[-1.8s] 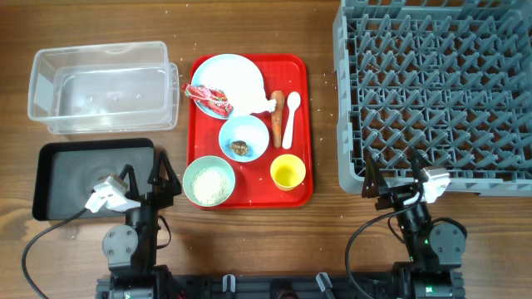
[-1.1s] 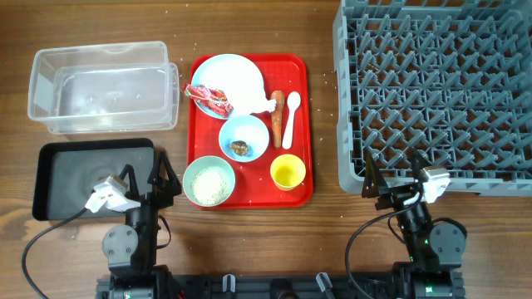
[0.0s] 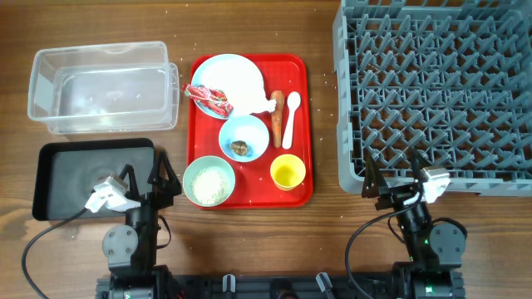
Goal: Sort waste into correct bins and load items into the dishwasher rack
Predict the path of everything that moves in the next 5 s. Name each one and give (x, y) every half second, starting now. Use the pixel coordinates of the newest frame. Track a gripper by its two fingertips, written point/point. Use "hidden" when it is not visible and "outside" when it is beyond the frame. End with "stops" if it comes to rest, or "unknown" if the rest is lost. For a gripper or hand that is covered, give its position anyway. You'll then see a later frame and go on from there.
robot's left gripper: (130, 165)/(161, 153) (130, 165)/(161, 153) (130, 165)/(161, 153) (130, 165)/(161, 153) (130, 165)/(161, 153) (130, 165)/(161, 153) (130, 164)/(161, 152) (126, 157)/(164, 151) (121, 136)/(162, 126) (149, 71)/(195, 62) (220, 82)/(252, 77)
robot's right gripper: (369, 156)/(410, 150) (369, 156)/(410, 150) (369, 156)/(410, 150) (370, 156)/(410, 150) (370, 155)/(410, 150) (370, 155)/(410, 150) (370, 155)/(411, 149) (374, 150)/(418, 143) (373, 130)/(419, 121) (370, 121)/(413, 118) (361, 133)/(401, 136)

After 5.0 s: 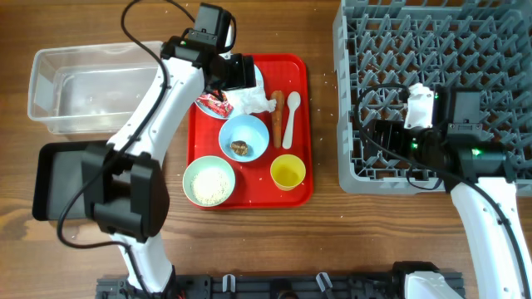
red candy wrapper: (209, 99) (215, 102) (221, 101) (224, 100) (172, 56) (135, 84) (98, 112) (97, 113) (96, 113) (96, 113) hidden
large crumpled white napkin: (247, 98) (250, 99) (250, 98) (250, 98) (202, 47) (163, 73) (124, 99) stops
small white tissue: (234, 79) (234, 79) (234, 79) (234, 79) (234, 79) (234, 79) (234, 79) (235, 81) (236, 84) (222, 82) (155, 58)
robot's left gripper: (220, 82)/(252, 77) (212, 97)/(244, 80) (226, 96)/(235, 90) (231, 92)/(231, 92) (170, 33)/(170, 33) (99, 85)/(119, 57) (104, 68)/(132, 37) (217, 60)/(254, 56) (228, 79)/(246, 78) (234, 76)/(234, 76) (143, 45)/(146, 44)

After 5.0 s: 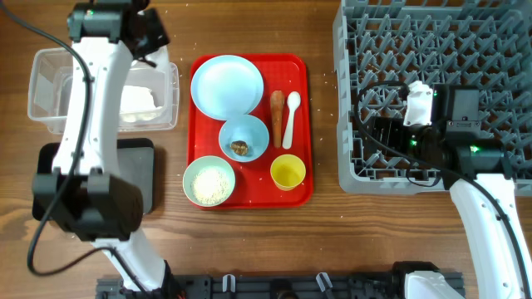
small white tissue: (155, 58) (149, 71) (142, 83) (135, 96) stops
light blue plate: (227, 86) (227, 86) (227, 86) (227, 86) (225, 93) (223, 100) (272, 84) (354, 54) (431, 34) (465, 46) (491, 55)
light blue bowl: (244, 138) (244, 138) (244, 138) (244, 138) (247, 144) (251, 151) (253, 154) stops
brown food scrap: (239, 148) (239, 148) (239, 148) (239, 148) (241, 150) (242, 152) (245, 154) (249, 157) stops
robot's left gripper: (143, 45)/(146, 44) (113, 85)/(150, 67) (107, 80)/(148, 57) (101, 84)/(143, 61) (102, 84)/(143, 62) (102, 84)/(143, 61) (102, 85)/(143, 61) (102, 85)/(143, 61) (101, 81)/(142, 57) stops
robot's right gripper: (361, 130)/(400, 133) (359, 125)/(397, 127) (316, 85)/(352, 77) (245, 70)/(282, 63) (241, 83)/(263, 80) (253, 97)/(261, 97) (258, 96)/(258, 96) (303, 39)/(303, 39) (493, 30)/(493, 30) outside outside

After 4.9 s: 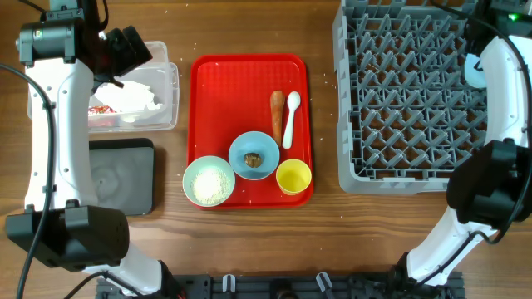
light blue bowl: (254, 155) (254, 155) (254, 155) (254, 155) (254, 155) (254, 155) (254, 155) (254, 153) (256, 147) (250, 144) (241, 140)
brown food scrap: (253, 159) (253, 159) (253, 159) (253, 159) (253, 159) (253, 159) (253, 159) (252, 158) (249, 153) (249, 152) (239, 146)
robot's left gripper: (101, 79)/(142, 55) (101, 79)/(142, 55) (101, 79)/(142, 55) (101, 79)/(142, 55) (101, 81)/(142, 58) (102, 87)/(143, 64) (102, 87)/(143, 64) (98, 85)/(140, 62) (62, 91)/(102, 63) (57, 95)/(94, 64) (102, 89)/(140, 63)
robot's right gripper: outside (522, 25)/(522, 25) (473, 34)/(525, 22) (345, 28)/(382, 16) (267, 85)/(300, 88) (275, 125)/(307, 127) (265, 131)/(296, 128) (267, 151)/(285, 149) (277, 147)/(280, 147) (266, 135)/(272, 134) (255, 97)/(277, 99)

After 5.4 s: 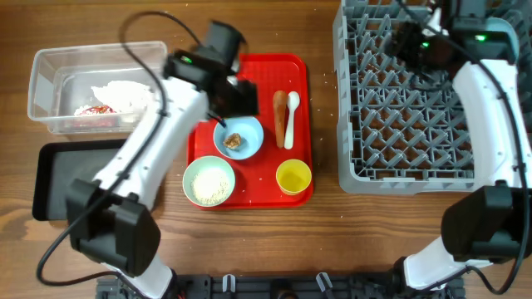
light blue bowl: (238, 136) (239, 136) (238, 132) (209, 122) (143, 145) (122, 158) (110, 156) (108, 148) (102, 150) (103, 117) (135, 79)
brown food scrap: (233, 141) (236, 144) (239, 145) hidden (137, 149) hidden hidden hidden hidden (90, 184) (89, 185)
robot's left gripper: (221, 110)/(254, 107) (256, 140)/(281, 139) (267, 137)/(267, 137) (230, 103)/(230, 103) (164, 125)/(164, 125) (122, 146)/(122, 146) (104, 141)/(104, 141) (98, 135)/(98, 135) (90, 137)/(90, 137) (76, 121)/(76, 121) (204, 71)/(204, 71)
robot's right gripper: (387, 46)/(411, 63) (391, 55)/(417, 71) (391, 56)/(417, 71) (393, 57)/(419, 72) (394, 59)/(420, 74) (393, 63)/(420, 77) (393, 65)/(420, 79) (393, 67)/(420, 81) stops

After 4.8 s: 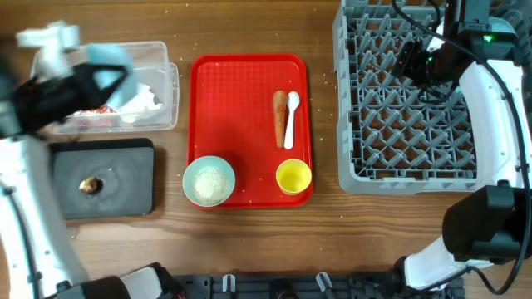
light blue bowl: (111, 73) (170, 89) (229, 104) (241, 109) (242, 111) (285, 58) (418, 10) (418, 13) (413, 19) (398, 32) (383, 39)
robot's left gripper: (136, 69)/(136, 69) (245, 106)/(245, 106) (226, 94)/(250, 93) (111, 80)/(143, 57) (104, 85)/(136, 60) (103, 86)/(137, 59) (103, 86)/(138, 59) (104, 87)/(140, 60) stops
robot's right gripper: (394, 70)/(421, 83) (394, 70)/(421, 83) (381, 60)/(410, 73) (254, 88)/(280, 87) (260, 105)/(268, 106) (275, 104)/(275, 104) (444, 6)/(444, 6) outside (430, 7)/(430, 6) (394, 30)/(420, 5) (369, 25)/(398, 2)

